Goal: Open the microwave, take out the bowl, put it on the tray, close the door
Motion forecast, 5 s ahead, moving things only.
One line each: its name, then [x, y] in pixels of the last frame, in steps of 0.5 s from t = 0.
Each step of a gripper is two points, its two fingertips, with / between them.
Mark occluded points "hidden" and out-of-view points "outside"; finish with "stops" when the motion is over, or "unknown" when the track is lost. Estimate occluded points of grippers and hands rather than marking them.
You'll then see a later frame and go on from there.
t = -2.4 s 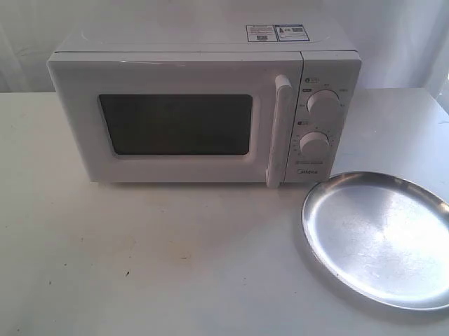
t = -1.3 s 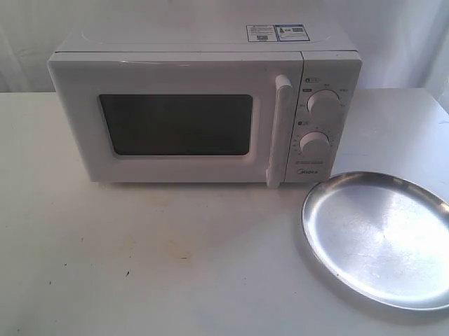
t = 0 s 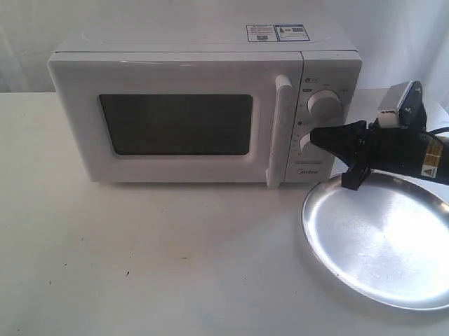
white microwave door: [176, 118] [176, 118] [175, 118] [175, 118] [175, 135] [175, 135] [174, 139] [163, 155] [159, 162] [128, 179] [66, 202]
robot's right gripper: [312, 137]/[312, 137] [258, 157]/[275, 129] [247, 162]/[263, 138] [246, 166]/[260, 140] [245, 194]/[246, 182] [251, 184]/[255, 168] [261, 187]/[269, 170] [252, 194]/[254, 169] [295, 105]/[295, 105] [230, 149]/[230, 149] [186, 138]/[195, 130]

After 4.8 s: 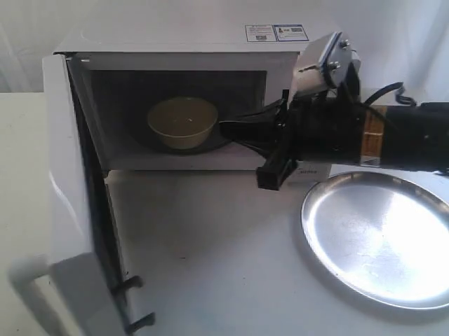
white microwave door: [81, 204] [42, 199] [42, 199] [42, 199] [42, 199] [42, 199] [42, 199] [42, 199] [42, 199] [54, 204] [84, 189]
cream bowl: [182, 123] [182, 123] [206, 151] [229, 179] [310, 210] [368, 200] [356, 207] stops
robot's right gripper: [218, 126]/[218, 126] [148, 152]/[171, 118] [163, 144]/[178, 123] [203, 198]/[205, 193] [333, 247]/[334, 242] [335, 214]/[337, 210] [305, 213]/[322, 192] [172, 154]/[176, 148] outside outside [103, 68]/[103, 68]

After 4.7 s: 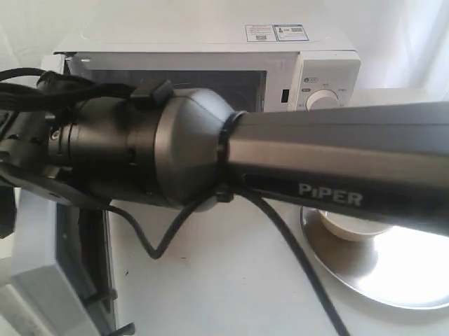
white microwave door: [62, 207] [100, 178] [137, 148] [175, 118] stops
robot's right gripper: outside outside [272, 32]/[272, 32] [388, 91]/[388, 91] outside outside outside outside outside outside outside

